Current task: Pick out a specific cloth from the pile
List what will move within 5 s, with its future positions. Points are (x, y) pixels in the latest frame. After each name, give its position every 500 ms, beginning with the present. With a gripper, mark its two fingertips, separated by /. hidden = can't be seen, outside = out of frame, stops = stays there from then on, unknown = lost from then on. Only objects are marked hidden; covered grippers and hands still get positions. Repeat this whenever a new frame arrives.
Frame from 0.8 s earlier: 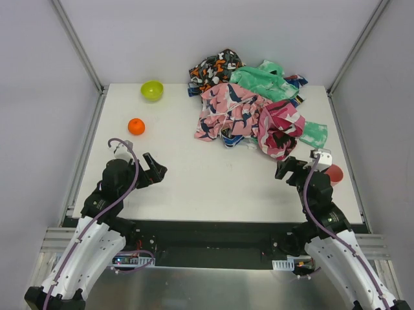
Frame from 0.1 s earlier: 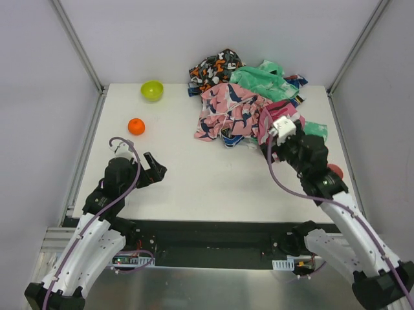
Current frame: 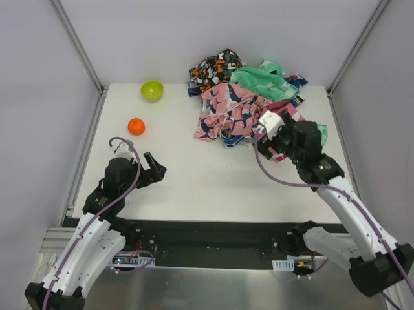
white cloth: (239, 134) hidden hidden (239, 134) (239, 134) (239, 134) (242, 135) (240, 139) (215, 149) (195, 170) (193, 176)
pink and navy patterned cloth: (230, 111) (230, 111) (229, 107) (230, 104) (233, 92) (251, 75) (263, 71) (262, 72) (254, 78) (240, 90) (238, 93)
green tie-dye cloth: (274, 94) (274, 94) (274, 93) (274, 93) (268, 102) (264, 108) (265, 107) (264, 108) (262, 111) (264, 113) (272, 111)
blue patterned cloth: (252, 111) (252, 111) (252, 109) (252, 106) (254, 99) (259, 95) (261, 96) (259, 97) (255, 102) (249, 109) (242, 113)
magenta camouflage cloth: (279, 129) (279, 129) (280, 128) (281, 130) (282, 137) (285, 139) (287, 139) (286, 139) (285, 141) stops
left gripper: (146, 154)/(165, 170) (148, 153)/(164, 170) (148, 152)/(163, 170) (149, 152)/(162, 170) (154, 147)/(168, 166) (187, 121)/(197, 141) (221, 107)/(230, 128) (226, 119)/(233, 133) (203, 139)/(207, 143) (181, 167)/(184, 171) (174, 164)/(184, 182)
right gripper: (264, 155)/(276, 152) (246, 156)/(248, 121) (230, 144)/(232, 122) (222, 129)/(224, 120) (238, 103)/(240, 99) (266, 82)/(268, 78) (275, 80)/(276, 76) (271, 83)/(272, 79) (262, 91)/(264, 87) (247, 108)/(244, 94) (245, 127)/(252, 119)

